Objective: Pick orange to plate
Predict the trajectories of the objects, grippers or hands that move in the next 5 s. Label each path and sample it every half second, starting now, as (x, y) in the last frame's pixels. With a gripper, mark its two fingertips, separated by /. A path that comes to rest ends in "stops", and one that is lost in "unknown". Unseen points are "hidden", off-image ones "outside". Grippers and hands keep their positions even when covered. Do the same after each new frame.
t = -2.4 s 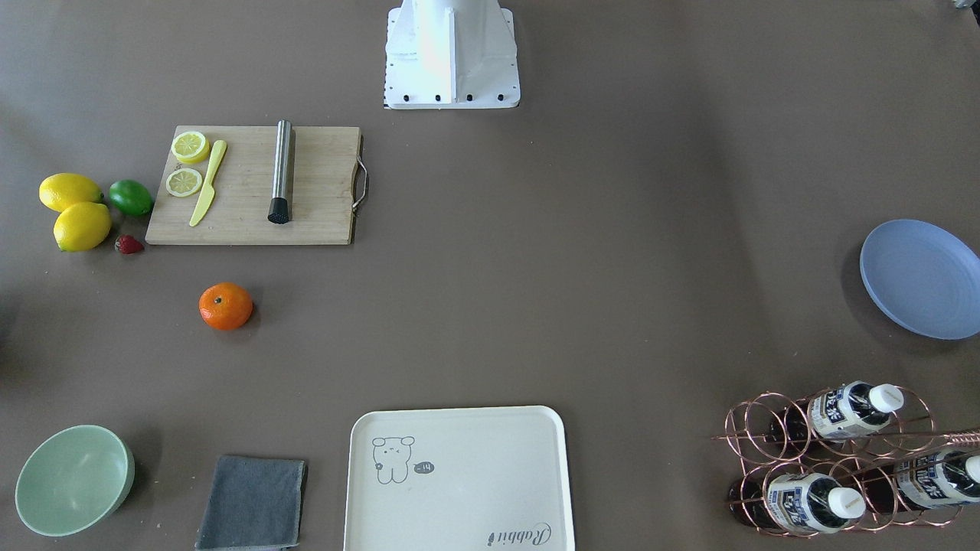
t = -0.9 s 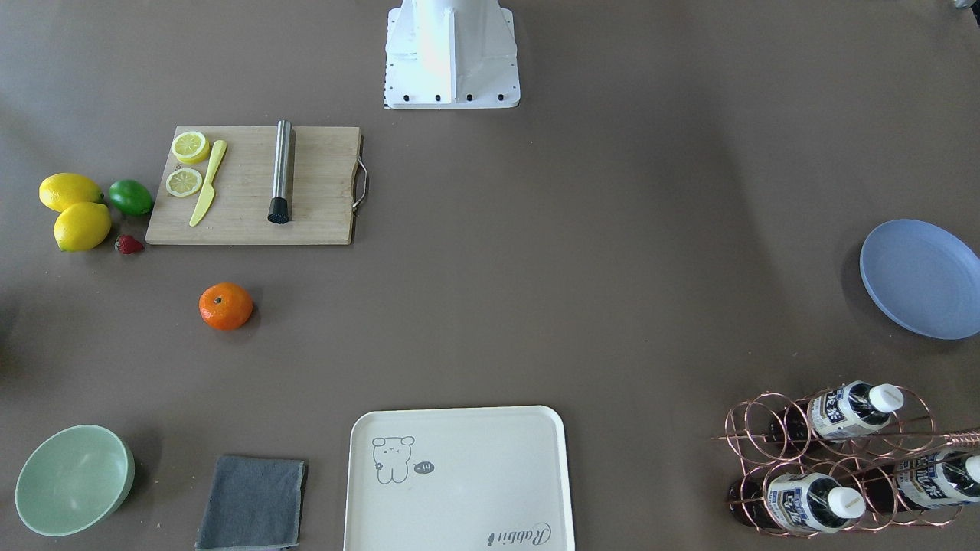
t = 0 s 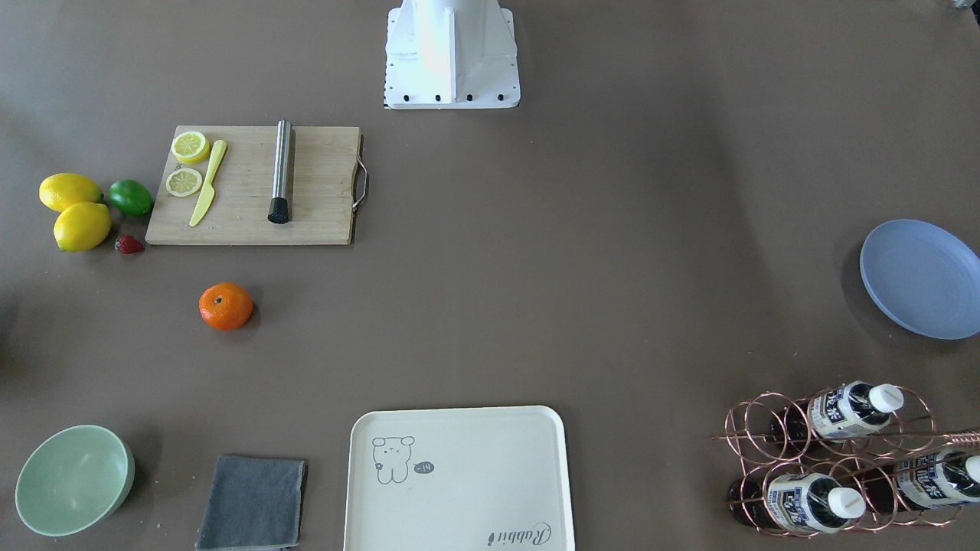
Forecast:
blue plate: (926, 279) (926, 279) (926, 279) (926, 279) (926, 279) (926, 279) (926, 279) (883, 276) (798, 272) (712, 266) (610, 249)
robot's left gripper: outside outside outside outside outside/(974, 277) outside/(966, 276) outside/(965, 276) (972, 286)/(969, 286) (922, 290)/(920, 290) (762, 248)/(760, 248) (614, 226)/(612, 227)
robot's right gripper: outside outside outside outside outside outside outside outside (44, 276)/outside (177, 285)/(120, 302) (239, 300)/(184, 314)

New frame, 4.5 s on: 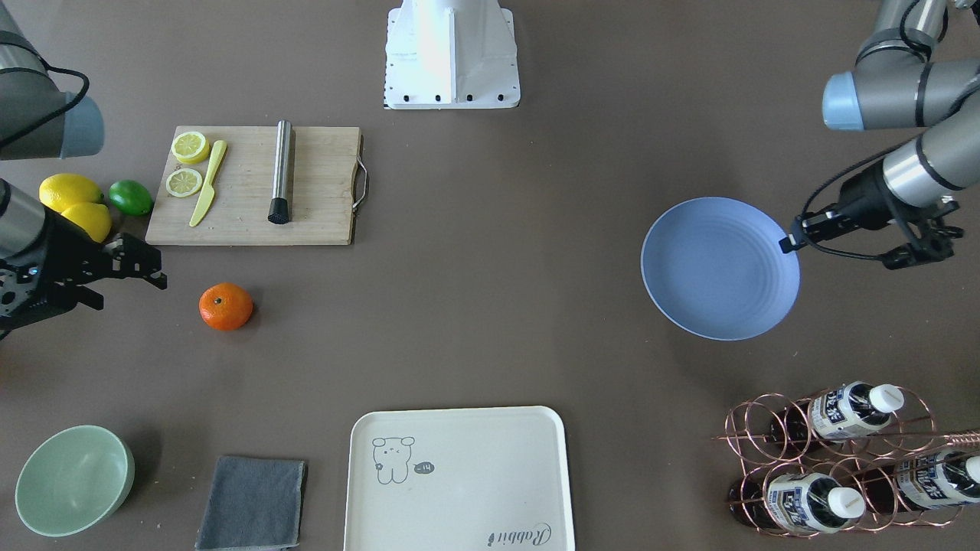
blue plate: (720, 268) (618, 251) (516, 234) (483, 224) (471, 224) stops
orange: (225, 306) (225, 306) (225, 306) (225, 306) (233, 306) (264, 307) (332, 279) (436, 230) (466, 215) stops
robot's left gripper: (776, 251)/(775, 251) (622, 228)/(620, 228) (561, 207)/(559, 208) (529, 194)/(527, 194) (529, 192)/(516, 195) (553, 188)/(512, 196) (640, 216)/(596, 222) (723, 245)/(676, 248) (750, 252)/(703, 254) stops
robot's right gripper: (167, 283)/(111, 301) (238, 299)/(183, 314) (251, 298)/(197, 312) (254, 296)/(201, 309) (254, 298)/(211, 307) (296, 298)/(252, 309) (405, 260)/(362, 270) (484, 215)/(442, 223) (491, 207)/(450, 214) (488, 211)/(445, 217) (485, 215)/(434, 222)

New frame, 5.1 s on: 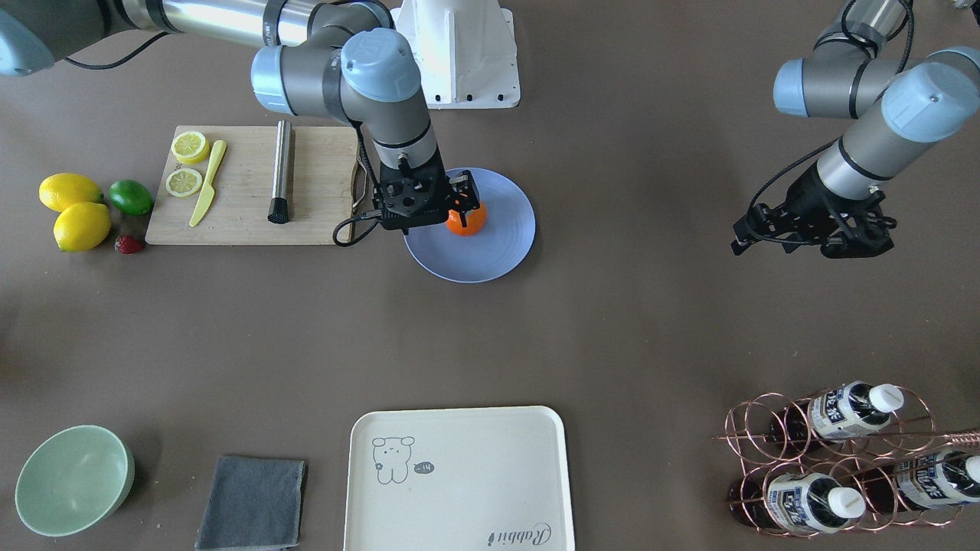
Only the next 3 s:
robot's left gripper: (777, 252)/(729, 253) (922, 243)/(871, 237) outside outside outside stops
robot's right gripper: (465, 224)/(412, 230) (244, 265)/(184, 276) (11, 243)/outside outside outside stops

